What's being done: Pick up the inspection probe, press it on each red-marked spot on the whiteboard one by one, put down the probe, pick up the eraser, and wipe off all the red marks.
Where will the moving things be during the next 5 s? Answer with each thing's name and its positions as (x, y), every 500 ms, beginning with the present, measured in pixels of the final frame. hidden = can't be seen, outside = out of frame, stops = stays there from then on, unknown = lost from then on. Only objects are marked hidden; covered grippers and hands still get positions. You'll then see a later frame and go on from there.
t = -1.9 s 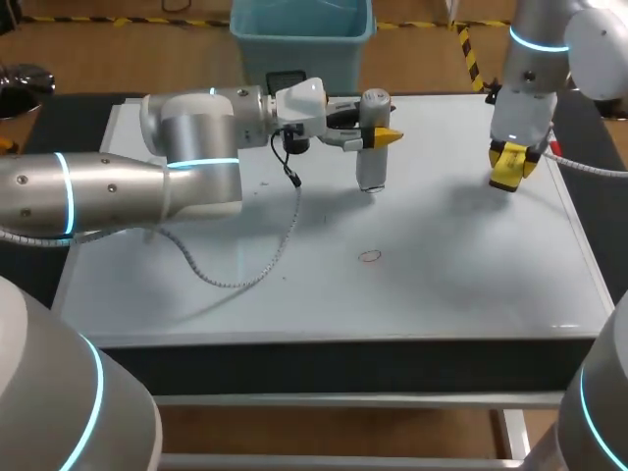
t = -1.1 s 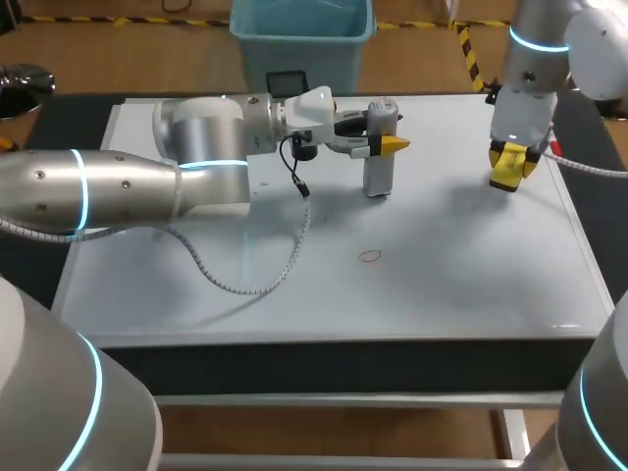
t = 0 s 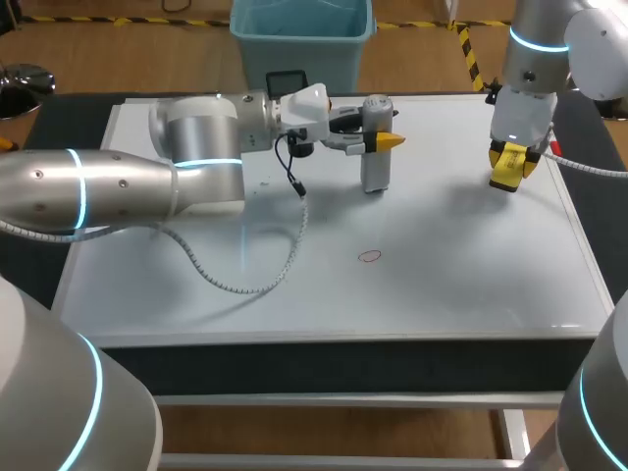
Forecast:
grey inspection probe: (376, 144) (334, 133) (285, 144) (237, 154) (218, 158) stops
yellow whiteboard eraser: (509, 166) (509, 166) (509, 166) (509, 166) (472, 174) (410, 188) (379, 188) (373, 187) (385, 184) (404, 179) (409, 159)
robot's left gripper: (393, 124) (350, 113) (291, 127) (236, 130) (231, 134) stops
robot's right gripper: (512, 168) (512, 168) (512, 168) (512, 168) (473, 170) (405, 191) (376, 190) (371, 188) (378, 190) (406, 181) (413, 160)

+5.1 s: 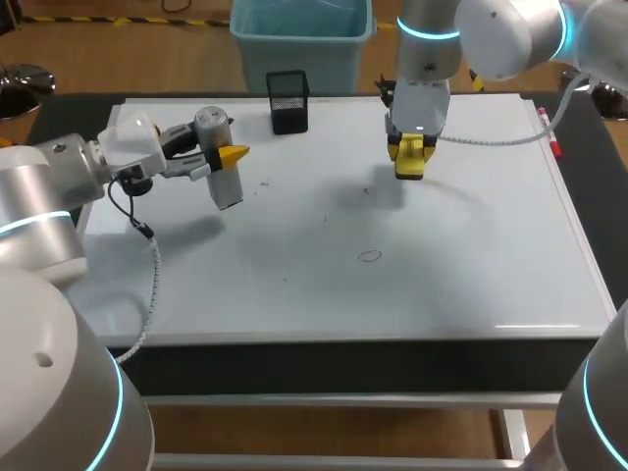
grey inspection probe: (219, 158) (219, 158) (219, 158) (219, 158) (219, 158) (219, 158) (219, 158) (219, 158) (219, 158) (247, 161) (275, 164)
yellow whiteboard eraser: (410, 155) (377, 169) (369, 178) (370, 184) (401, 175) (439, 160) (479, 143) (500, 141) stops
robot's left gripper: (231, 134) (231, 134) (231, 134) (231, 134) (231, 134) (231, 134) (231, 134) (231, 134) (231, 134) (236, 134) (284, 137)
robot's right gripper: (411, 156) (375, 170) (363, 179) (371, 187) (404, 177) (434, 161) (479, 146) (501, 146) stops

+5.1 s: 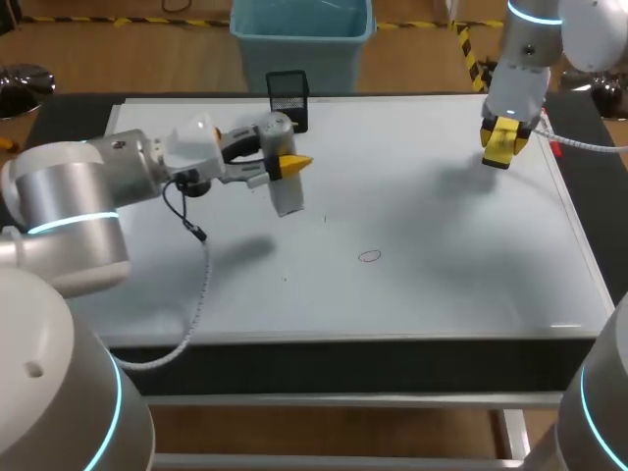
grey inspection probe: (281, 165) (319, 189) (344, 204) (360, 207) (371, 207) (369, 213) (368, 218) (367, 213) (358, 204) (318, 185) (277, 166)
robot's left gripper: (295, 141) (339, 167) (362, 186) (384, 181) (389, 187) (389, 195) (387, 200) (386, 199) (381, 182) (335, 149) (284, 132)

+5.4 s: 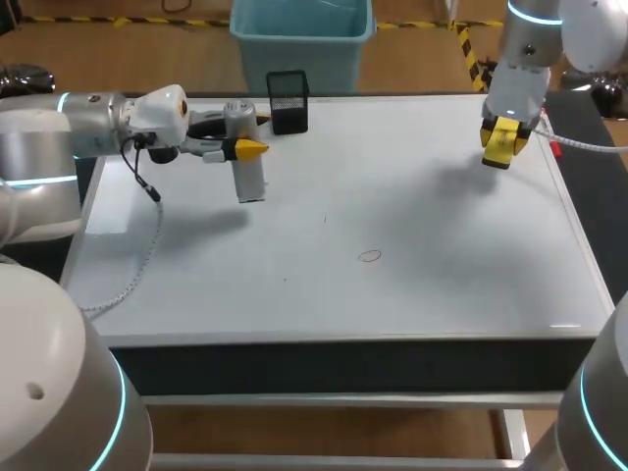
yellow whiteboard eraser: (501, 141) (501, 141) (487, 152) (451, 189) (414, 235) (395, 250) (382, 258) (368, 265) (378, 258) (395, 247) (409, 237)
robot's right gripper: (503, 146) (503, 146) (491, 153) (448, 190) (415, 241) (386, 257) (370, 263) (368, 267) (372, 262) (396, 250) (411, 241)

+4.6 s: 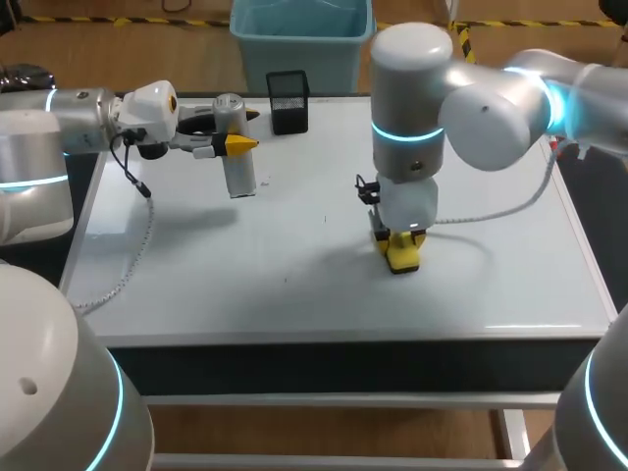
yellow whiteboard eraser: (398, 245) (412, 235) (418, 206) (418, 207) (395, 185) (378, 162) (380, 148) stops
robot's right gripper: (401, 248) (413, 236) (419, 209) (419, 210) (396, 187) (378, 163) (380, 150) (379, 154) (381, 153) (386, 132) (416, 105)

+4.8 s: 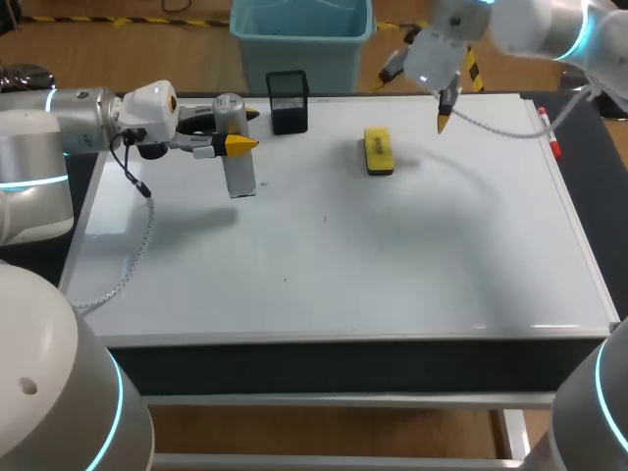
grey inspection probe: (234, 145) (234, 145) (234, 145) (234, 144) (236, 131) (244, 85) (252, 40) (267, 30) (277, 32) (282, 36) (283, 44)
robot's left gripper: (249, 125) (249, 125) (249, 125) (249, 125) (245, 110) (236, 50) (265, 16) (284, 11) (290, 16) (295, 17) (297, 25)
robot's right gripper: (407, 112) (422, 94) (439, 86) stops

